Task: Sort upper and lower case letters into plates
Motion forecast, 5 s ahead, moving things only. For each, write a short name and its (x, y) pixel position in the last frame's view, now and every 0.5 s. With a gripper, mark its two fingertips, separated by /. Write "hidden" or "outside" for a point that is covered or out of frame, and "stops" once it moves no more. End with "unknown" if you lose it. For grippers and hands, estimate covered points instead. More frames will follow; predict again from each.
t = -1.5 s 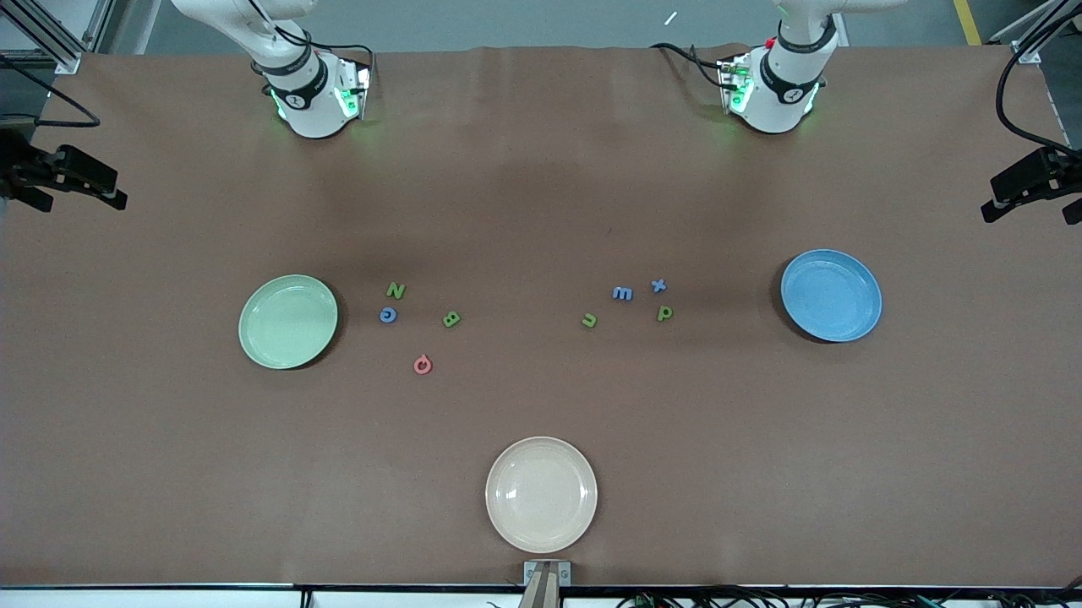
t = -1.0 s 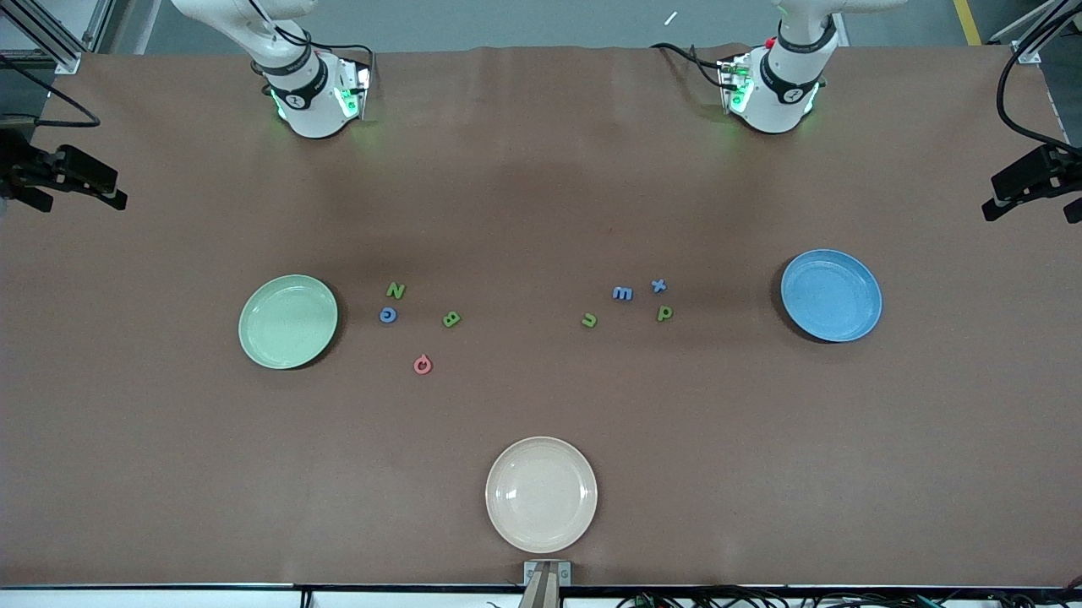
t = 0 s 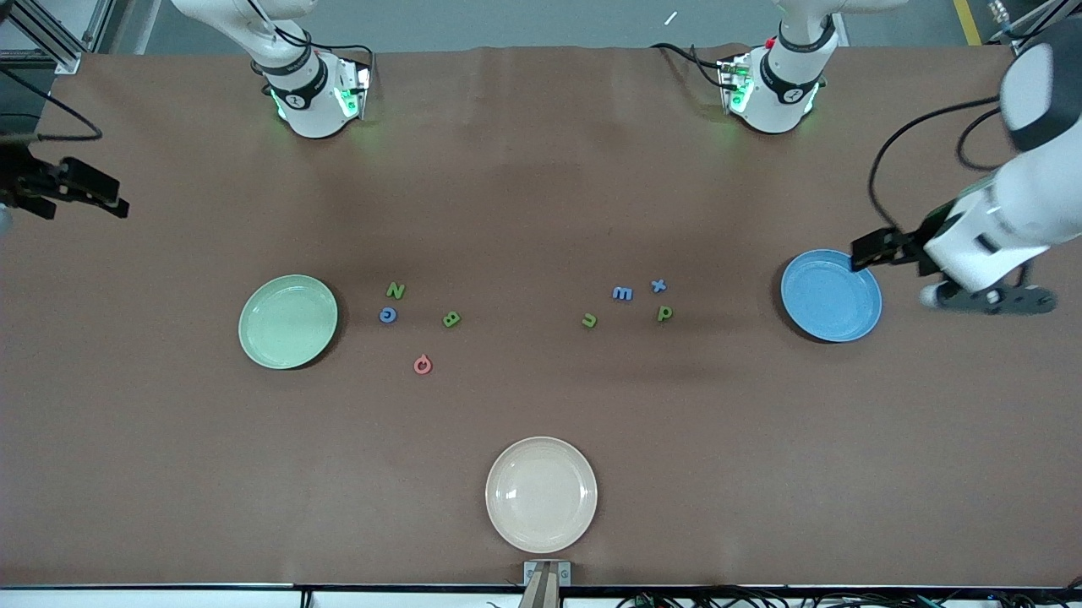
robot's left gripper: (856, 265)/(919, 269) (739, 319)/(792, 315) (675, 327)/(721, 325) (655, 324)/(698, 324) (653, 315)/(690, 315) (653, 309)/(682, 310) (654, 312)/(674, 312) (653, 319)/(668, 320) (656, 321)/(668, 321) (712, 327)/(725, 326) (789, 307)/(803, 308)
robot's right gripper: (57, 213)/(125, 211) (102, 284)/(161, 284) (189, 320)/(240, 331) (269, 355)/(311, 369) (307, 339)/(345, 355) (349, 317)/(385, 334) (365, 309)/(400, 327) (371, 303)/(407, 319) (376, 307)/(407, 321) (380, 310)/(406, 321) (388, 314)/(401, 319)

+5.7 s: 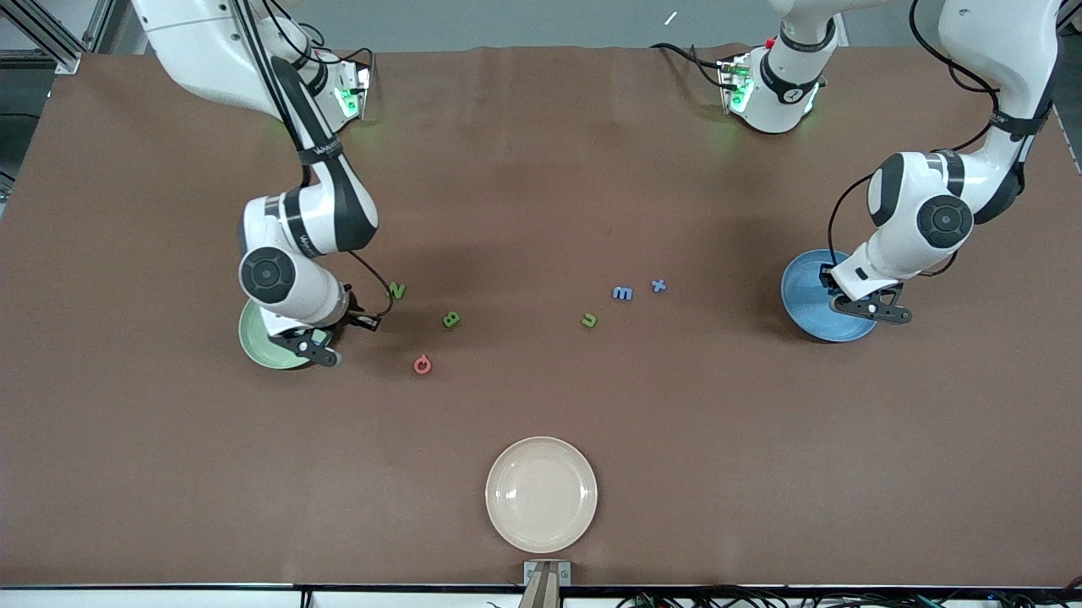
robot's left gripper: (832, 292)/(845, 294) (838, 294)/(851, 297) (834, 295)/(852, 299) (798, 296)/(842, 307) (727, 300)/(772, 297) (660, 295)/(700, 281) (641, 290)/(680, 279) (642, 291)/(672, 283) (646, 289)/(668, 283) (650, 288)/(663, 285) (657, 297)/(668, 293)
robot's right gripper: (357, 315)/(371, 322) (299, 326)/(315, 332) (291, 322)/(306, 328) (291, 317)/(306, 323) (285, 315)/(308, 324) (271, 306)/(313, 323) (285, 281)/(330, 294) (330, 281)/(371, 290) (354, 288)/(392, 299) (376, 292)/(413, 302) (380, 288)/(412, 297)

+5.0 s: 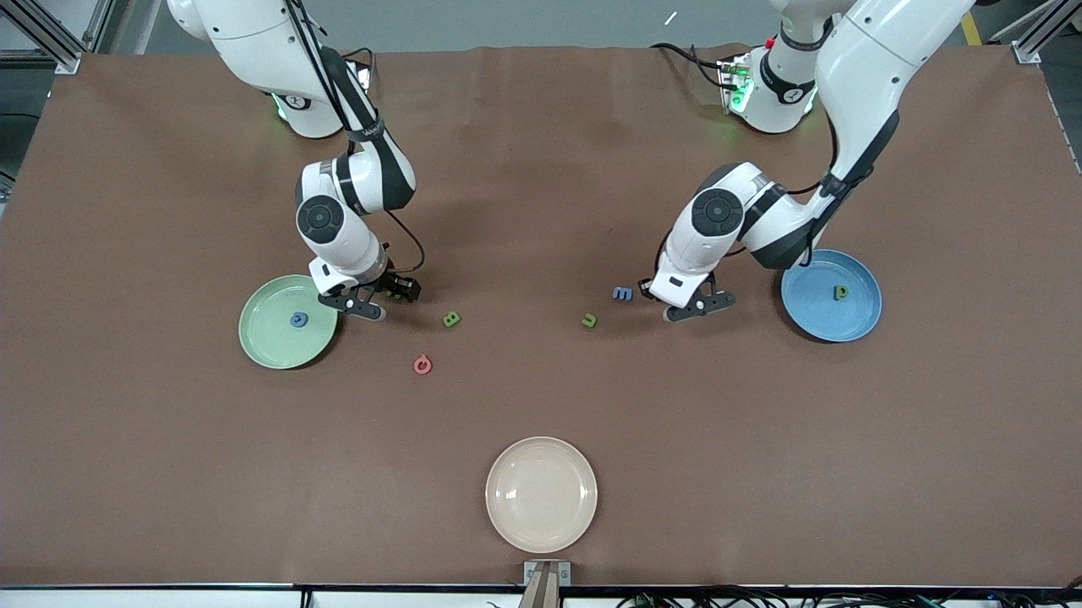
green letter N: (396, 291) hidden hidden hidden hidden hidden hidden (281, 319) stops
robot's left gripper: (658, 297)/(669, 294) (731, 308)/(744, 307) (789, 302)/(802, 302) (826, 296)/(839, 298) (815, 286)/(828, 288) (810, 283)/(822, 285) (801, 286)/(837, 291) (773, 293)/(820, 299) (694, 285)/(741, 282) (630, 276)/(675, 276) (603, 280)/(645, 278)
robot's right gripper: (380, 288)/(412, 297) (387, 288)/(409, 295) (389, 293)/(403, 297) (357, 307)/(371, 311) (286, 322)/(300, 323) (278, 319)/(292, 319) (265, 319)/(287, 319) (275, 317)/(315, 321) (336, 322)/(378, 333) (368, 344)/(408, 357) (389, 355)/(428, 368)

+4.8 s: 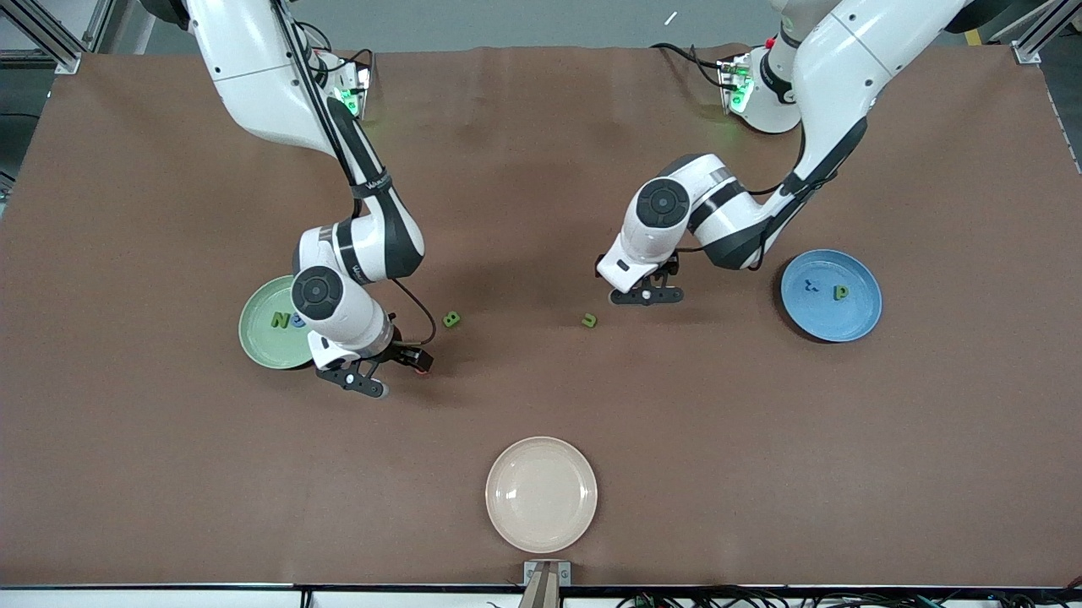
robot's left gripper: (610, 278)/(654, 276) (603, 287)/(643, 287) (605, 288)/(639, 288) (608, 289)/(638, 289) (613, 290)/(631, 291) (623, 300)/(642, 300) (677, 316)/(696, 318) (769, 311)/(788, 315) (828, 312)/(847, 318) (827, 318)/(846, 325) (823, 321)/(842, 329)
robot's right gripper: (383, 353)/(423, 367) (392, 358)/(430, 372) (399, 364)/(435, 376) (407, 362)/(439, 374) (415, 366)/(432, 372) (397, 360)/(412, 366) (311, 348)/(328, 352) (287, 301)/(303, 303) (285, 290)/(301, 292) (283, 295)/(298, 297) (278, 298)/(301, 301)

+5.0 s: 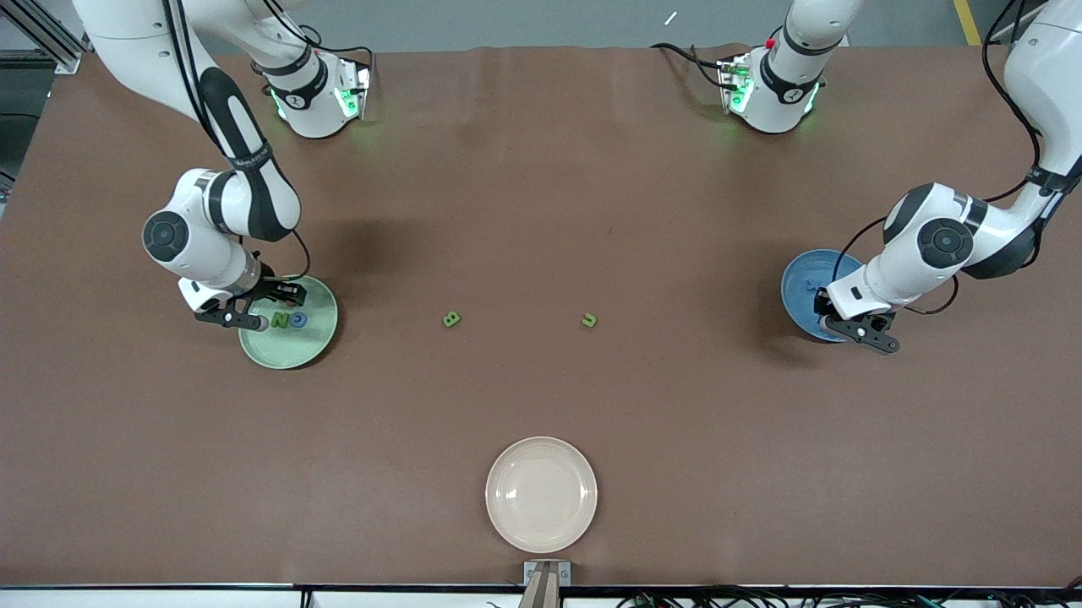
robot's left gripper: (823, 321)/(842, 329) (819, 313)/(860, 328) (814, 301)/(860, 319) (745, 305)/(793, 314) (650, 312)/(697, 307) (591, 318)/(635, 308) (576, 317)/(617, 308) (575, 320)/(606, 313) (577, 319)/(603, 313) (581, 320)/(595, 317) (587, 323)/(595, 321)
robot's right gripper: (277, 298)/(301, 301) (269, 296)/(310, 302) (348, 289)/(388, 302) (407, 287)/(440, 311) (449, 291)/(476, 319) (449, 293)/(474, 319) (454, 302)/(472, 320) (459, 310)/(464, 316) (458, 313)/(460, 316) (447, 310)/(466, 328) (425, 313)/(454, 339)

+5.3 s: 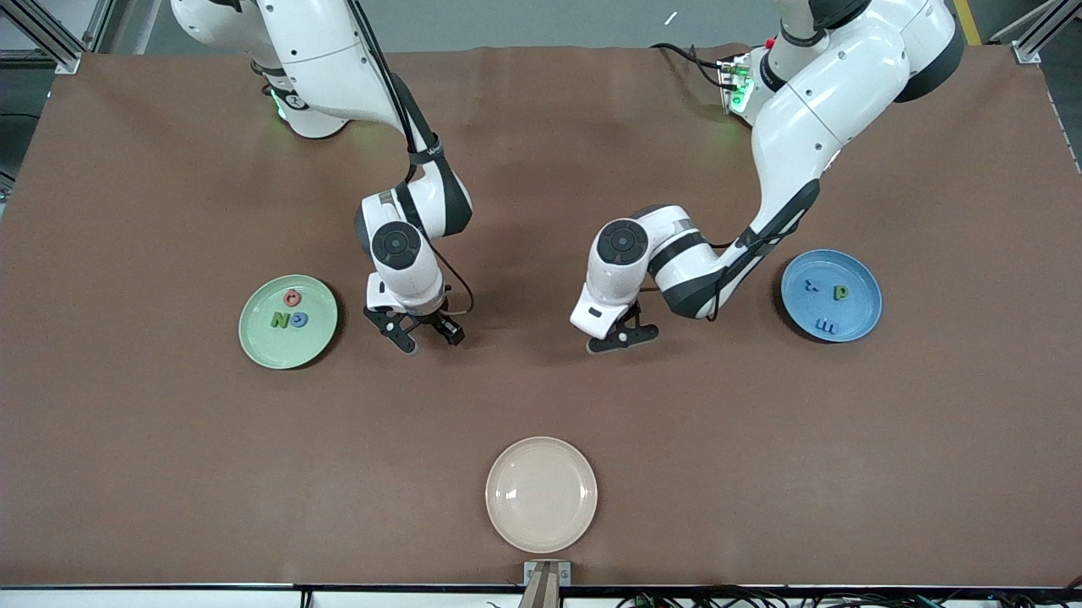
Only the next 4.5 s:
green letter B: hidden hidden (443, 324) (440, 323) hidden hidden hidden (306, 304) stops
robot's left gripper: (600, 330)/(604, 329) (613, 332)/(617, 332) (684, 309)/(688, 309) (771, 285)/(775, 285) (828, 282)/(832, 283) (841, 285)/(845, 286) (834, 283)/(849, 288) (820, 280)/(864, 295) (840, 284)/(889, 296) (863, 295)/(915, 304)
robot's right gripper: (428, 317)/(453, 339) (432, 316)/(454, 335) (438, 314)/(455, 329) (437, 314)/(446, 322) (354, 322)/(366, 329) (314, 318)/(326, 323) (296, 307)/(308, 311) (292, 303)/(311, 310) (246, 306)/(289, 315) (190, 319)/(243, 324)

